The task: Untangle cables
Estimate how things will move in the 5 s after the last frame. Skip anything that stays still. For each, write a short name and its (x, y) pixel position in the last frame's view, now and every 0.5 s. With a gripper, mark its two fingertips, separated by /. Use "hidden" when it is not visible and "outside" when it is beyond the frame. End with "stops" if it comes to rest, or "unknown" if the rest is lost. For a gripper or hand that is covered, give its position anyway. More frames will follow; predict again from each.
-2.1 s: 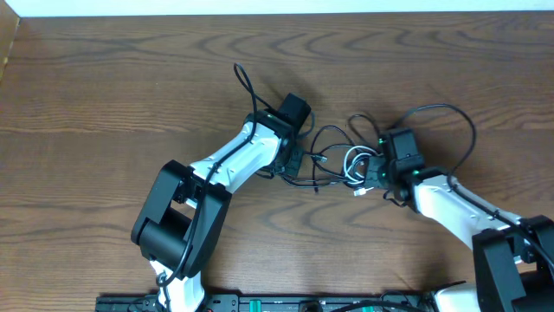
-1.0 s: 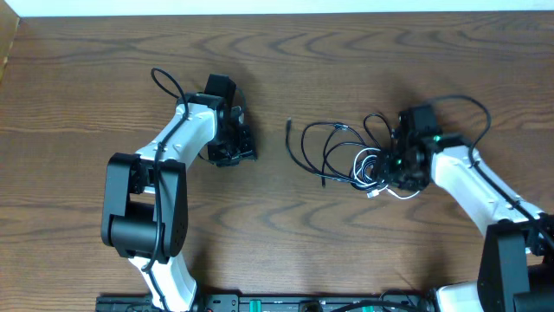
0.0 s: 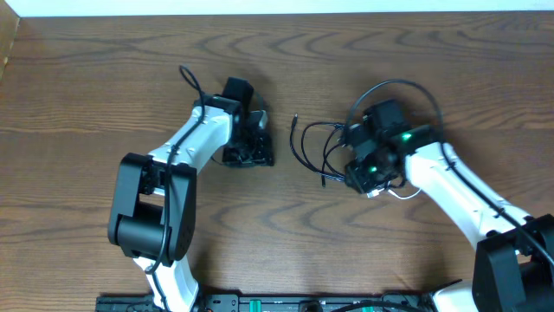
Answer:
black cable: (343, 156) (343, 156) (344, 155) (345, 154) (345, 154) (348, 155) (365, 154) (367, 147) (355, 144) (359, 158) (381, 182)
white cable: (380, 176) (380, 176) (380, 177) (380, 177) (380, 177) (382, 178) (381, 190) (362, 182) (343, 175) (346, 181) (363, 195)
robot's left gripper: (254, 164)/(271, 163) (243, 161)/(261, 159) (243, 162)/(260, 159) (243, 162)/(260, 160) (243, 162)/(260, 160) (243, 162)/(260, 160) (263, 163)/(278, 161) (289, 158)/(298, 156) (298, 156)/(307, 154) (281, 155)/(297, 151) (267, 158)/(285, 154)
robot's right gripper: (347, 183)/(360, 176) (363, 193)/(373, 182) (350, 181)/(350, 181) (338, 186)/(348, 178) (358, 195)/(368, 183) (368, 189)/(369, 186) (345, 183)/(345, 183) (344, 154)/(344, 154) (347, 138)/(347, 138) (345, 148)/(345, 148) (370, 167)/(371, 168)

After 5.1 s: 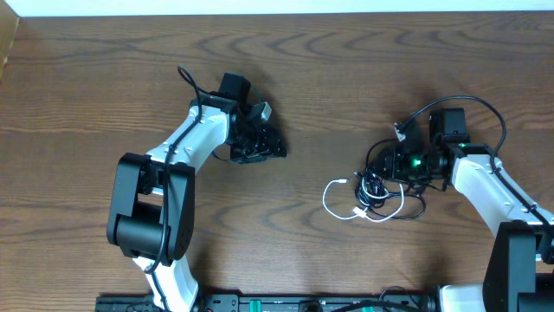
black cable: (385, 186) (385, 186) (385, 185) (387, 178) (386, 177) (381, 177) (380, 177) (380, 177) (378, 176) (370, 172) (362, 167)
white cable: (366, 198) (364, 198) (364, 198) (365, 192) (363, 192) (353, 192) (351, 191) (351, 191) (350, 190) (345, 184) (340, 168)
robot's left gripper: (267, 158)/(285, 154) (267, 159)/(286, 156) (282, 156)/(300, 156) (321, 148)/(345, 155) (340, 169)/(364, 179) (339, 169)/(340, 169) (313, 159)/(326, 162) (339, 164)/(358, 170) (335, 173)/(347, 177) (340, 172)/(342, 172) (341, 151)/(343, 152)
robot's right gripper: (372, 168)/(377, 170) (362, 164)/(376, 168) (362, 163)/(381, 170) (404, 163)/(442, 179) (408, 172)/(447, 188) (407, 173)/(446, 189) (405, 170)/(443, 186) (405, 170)/(443, 186) (404, 170)/(442, 186) (403, 169)/(441, 185) (381, 157)/(409, 167)

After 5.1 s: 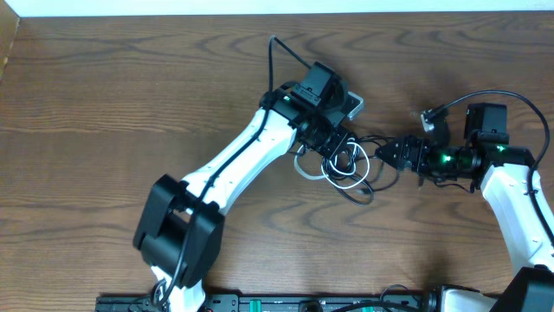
black cable: (360, 166) (369, 172) (367, 174) (363, 172) (364, 176) (364, 182) (362, 185) (360, 183) (355, 178) (356, 175) (349, 159)
white cable: (339, 165) (343, 172) (340, 173) (335, 170) (339, 173) (341, 178) (342, 180) (341, 180) (336, 181) (342, 180) (339, 168)
robot's left gripper: (343, 146)/(345, 147) (350, 150)/(351, 151) (348, 150)/(350, 151) (343, 145)/(344, 146) (347, 149)/(348, 150) (349, 155)/(350, 156) (351, 157)/(352, 158) (352, 157)/(353, 159) (355, 159)/(356, 160) (339, 141)/(357, 156) (297, 128)/(318, 130)
robot's right gripper: (377, 151)/(401, 162) (383, 131)/(393, 145) (377, 141)/(386, 161) (371, 134)/(380, 169) (372, 139)/(379, 167) (378, 157)/(379, 161) (369, 150)/(374, 171) (370, 160)/(370, 160) (351, 152)/(351, 152) (349, 146)/(349, 146) (341, 129)/(341, 129)

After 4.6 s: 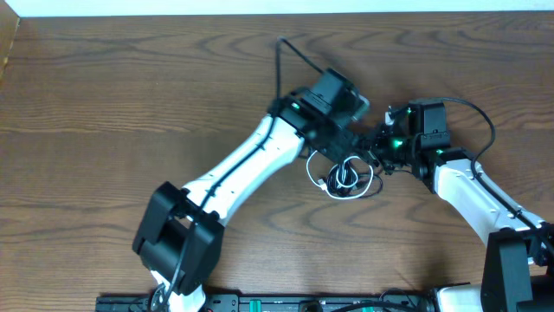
black cable: (356, 172) (348, 156) (343, 146) (344, 147) (341, 148) (334, 150) (328, 149) (326, 148) (323, 146) (324, 152) (329, 158)
white cable: (343, 177) (338, 165) (337, 161) (340, 164) (340, 164) (334, 163) (328, 162) (325, 163) (321, 165) (327, 166) (331, 166)
robot's left gripper: (331, 135)/(350, 148) (295, 126)/(315, 127) (313, 149)/(331, 151) (320, 152)/(338, 154) (337, 161)/(338, 161) (327, 156)/(328, 156) (324, 157)/(326, 156) (315, 155)/(316, 154) (316, 160)/(318, 159) (315, 168)/(316, 167) (312, 176)/(313, 176)
robot's right gripper: (346, 143)/(346, 143) (343, 128)/(343, 128) (342, 127)/(342, 127) (341, 128)/(341, 128) (341, 128)/(341, 128) (343, 143)/(343, 143) (332, 151)/(332, 151) (333, 168)/(345, 171) (321, 164)/(330, 164) (337, 164)/(337, 164) (360, 157)/(360, 157)

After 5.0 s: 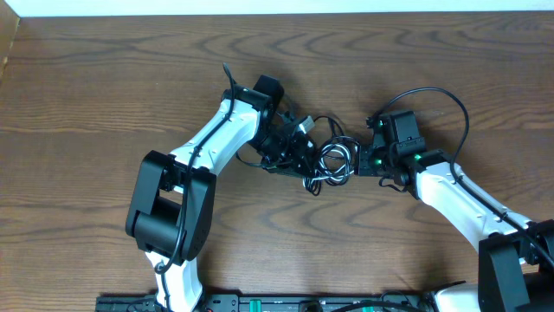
black cable: (329, 158) (329, 159) (330, 156) (332, 154) (332, 153) (330, 150) (326, 153) (315, 161) (307, 163) stops
white cable: (331, 166) (331, 166) (331, 163) (331, 161) (331, 159) (331, 157) (329, 158) (324, 162) (319, 159) stops
robot's left gripper: (312, 176)/(313, 176) (312, 177)/(313, 177) (319, 169)/(320, 169) (320, 168)/(321, 168) (321, 166)/(322, 166) (324, 162)/(325, 162) (315, 143)/(316, 142) (310, 139)/(311, 138) (307, 138)/(308, 137) (307, 139)/(308, 139) (312, 143)/(313, 142)
robot's right gripper: (360, 157)/(360, 157) (354, 157)/(363, 157) (339, 171)/(350, 170) (341, 175)/(353, 175) (336, 174)/(348, 175) (337, 172)/(341, 173) (342, 187)/(342, 187) (337, 212)/(337, 212) (337, 190)/(344, 189) (342, 186)/(349, 186) (325, 170)/(333, 174)

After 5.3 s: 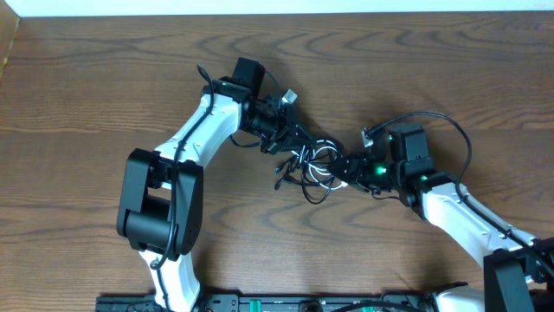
robot's left gripper: (314, 144)/(315, 143) (314, 144)/(315, 143) (314, 144)/(315, 143) (314, 144)/(315, 143) (317, 147)/(318, 146) (320, 150)/(323, 148) (320, 150)/(321, 149) stops
robot's right gripper: (328, 168)/(334, 172) (331, 180)/(331, 180) (319, 190)/(322, 191) (320, 183)/(329, 187) (323, 179)/(324, 179) (325, 171)/(325, 171) (324, 160)/(325, 161) (319, 159)/(322, 160) (319, 161)/(320, 161) (324, 169)/(324, 169) (331, 165)/(333, 166)

